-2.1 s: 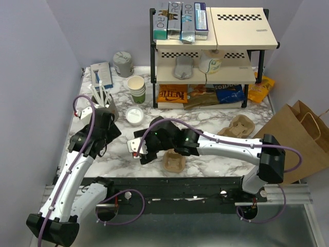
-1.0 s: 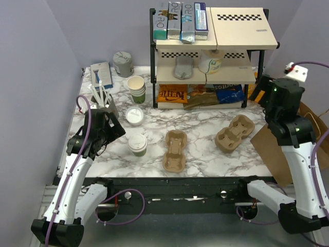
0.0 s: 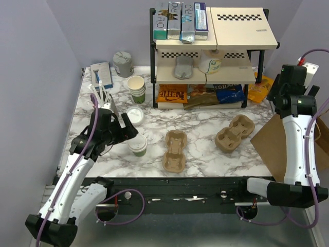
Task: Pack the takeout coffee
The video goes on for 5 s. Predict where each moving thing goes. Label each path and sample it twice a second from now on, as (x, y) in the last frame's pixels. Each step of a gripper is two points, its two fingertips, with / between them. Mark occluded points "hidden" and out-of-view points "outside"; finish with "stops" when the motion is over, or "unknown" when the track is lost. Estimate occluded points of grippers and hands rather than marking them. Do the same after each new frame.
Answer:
green lidded coffee cup: (138, 145) (138, 145) hidden (115, 145) (107, 145) (95, 144) (100, 147) (101, 149) (105, 148) (125, 144) (145, 140)
robot's left gripper: (122, 137)/(137, 131) (155, 144)/(172, 145) (156, 148)/(173, 148) (147, 145)/(164, 143) (132, 150)/(148, 146) (137, 146)/(153, 143) (112, 132)/(127, 121) (87, 152)/(94, 135) (92, 154)/(98, 138) (93, 148)/(99, 135) (121, 134)/(131, 126)
robot's right gripper: (279, 97)/(300, 106) (281, 108)/(288, 111) (279, 109)/(284, 111) (278, 109)/(284, 111) (279, 109)/(284, 111) (278, 108)/(284, 111) (268, 104)/(288, 112) (273, 89)/(297, 97) (261, 90)/(284, 94) (252, 94)/(274, 94) (218, 109)/(234, 98)

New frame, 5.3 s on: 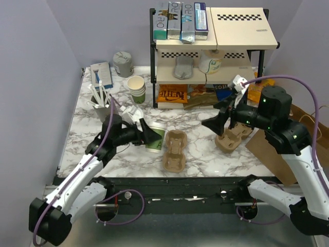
green lidded coffee cup: (156, 137) (173, 143) (175, 144) (174, 144) (170, 137) (148, 126) (121, 116) (115, 116) (118, 120) stops
robot's left gripper: (152, 137)/(161, 136) (175, 139)/(176, 149) (176, 139)/(177, 150) (176, 137)/(178, 148) (159, 127)/(170, 135) (110, 125)/(125, 120) (84, 132)/(99, 119) (86, 135)/(102, 123) (89, 136)/(106, 125) (93, 134)/(110, 123) (94, 133)/(111, 123)
robot's right gripper: (202, 122)/(213, 106) (191, 154)/(190, 131) (185, 149)/(184, 135) (183, 143)/(183, 137) (181, 135)/(181, 131) (155, 124)/(156, 120) (117, 120)/(117, 116) (115, 122)/(115, 119) (120, 126)/(119, 123) (121, 126)/(121, 122) (123, 127)/(120, 118)

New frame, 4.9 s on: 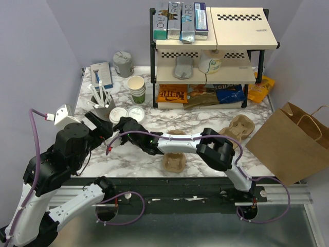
brown paper bag: (290, 144) (290, 144) (290, 144) (290, 144) (290, 144) (288, 140) (281, 124) (240, 121) (208, 122) (212, 125) (207, 127)
robot's left gripper: (94, 133)/(111, 123) (97, 132)/(114, 122) (126, 130)/(143, 125) (170, 132)/(184, 134) (176, 135)/(190, 138) (173, 137)/(187, 141) (171, 137)/(186, 140) (156, 134)/(172, 136) (140, 135)/(156, 135) (139, 134)/(157, 134) (146, 124)/(164, 123)
robot's right gripper: (122, 126)/(120, 118) (126, 127)/(125, 110) (196, 93)/(217, 85) (261, 95)/(282, 104) (282, 96)/(303, 108) (283, 112)/(285, 113) (296, 95)/(296, 95) (247, 100)/(247, 100) (208, 106)/(208, 106) (207, 135)/(208, 124) (209, 139)/(212, 113)

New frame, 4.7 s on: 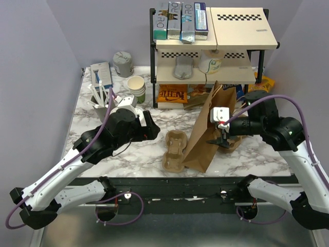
stack of cardboard cup carriers: (235, 133) (235, 133) (235, 133) (235, 133) (235, 133) (245, 126) (257, 121) (261, 121) stops
robot's left gripper: (142, 130)/(159, 129) (149, 123)/(167, 121) (166, 106)/(184, 106) (167, 106)/(184, 106) (163, 114)/(180, 113) (157, 117)/(174, 116) (153, 117)/(171, 117) (147, 118)/(164, 117) (145, 122)/(162, 122) (144, 121)/(161, 121) (162, 105)/(179, 105)
robot's right gripper: (206, 141)/(206, 122) (217, 133)/(227, 106) (246, 99)/(266, 107) (242, 121)/(257, 133) (243, 129)/(252, 139) (256, 131)/(257, 131) (266, 115)/(277, 120) (244, 95)/(260, 102) (222, 95)/(236, 95) (223, 107)/(230, 109) (230, 111)/(230, 111)

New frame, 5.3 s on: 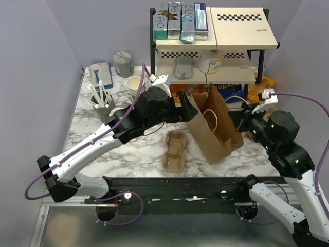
brown paper bag: (213, 125) (214, 124) (216, 122) (215, 122) (200, 116) (178, 112) (143, 118) (155, 124) (133, 119) (113, 115) (113, 117)
cardboard cup carrier: (175, 151) (175, 151) (175, 151) (175, 151) (170, 152) (166, 152) stops
robot's left gripper: (179, 112)/(196, 110) (190, 109)/(209, 106) (174, 123)/(191, 122) (185, 120)/(193, 119) (186, 116)/(186, 116) (155, 104)/(155, 104) (112, 113)/(112, 113) (134, 117)/(134, 117) (100, 115)/(100, 115) (93, 114)/(93, 114) (96, 116)/(96, 116)
robot's right gripper: (230, 111)/(230, 111) (222, 111)/(222, 111) (232, 108)/(232, 108) (229, 112)/(229, 112) (225, 115)/(228, 114) (227, 126)/(242, 112) (189, 141)/(196, 121) (209, 127)/(213, 102) (191, 122)/(201, 101) (171, 156)/(167, 138) (169, 162)/(165, 147)

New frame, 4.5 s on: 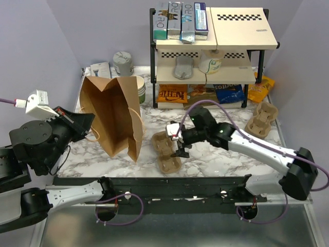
brown paper bag: (113, 115) (113, 117) (114, 118) (115, 120) (130, 127) (163, 138) (179, 141) (179, 140) stops
cardboard cup carrier: (166, 152) (166, 152) (167, 153) (168, 153) (190, 141) (219, 119) (220, 111) (203, 114) (186, 117) (181, 116) (178, 117)
robot's left gripper: (94, 114)/(94, 114) (96, 116)/(96, 116) (96, 117)/(96, 117) (95, 118)/(95, 118) (105, 122)/(105, 122) (158, 129)/(158, 129) (163, 117)/(180, 119) (142, 118)/(161, 121) (156, 126)/(172, 130) (163, 123)/(167, 123) (165, 122)/(165, 122)
robot's right gripper: (171, 155)/(168, 136) (169, 161)/(165, 147) (167, 161)/(164, 149) (166, 157)/(165, 149) (187, 148)/(190, 141) (223, 115)/(230, 108) (206, 114)/(211, 107) (189, 116)/(192, 108) (184, 115)/(187, 109) (182, 111)/(185, 106) (177, 115)/(179, 112)

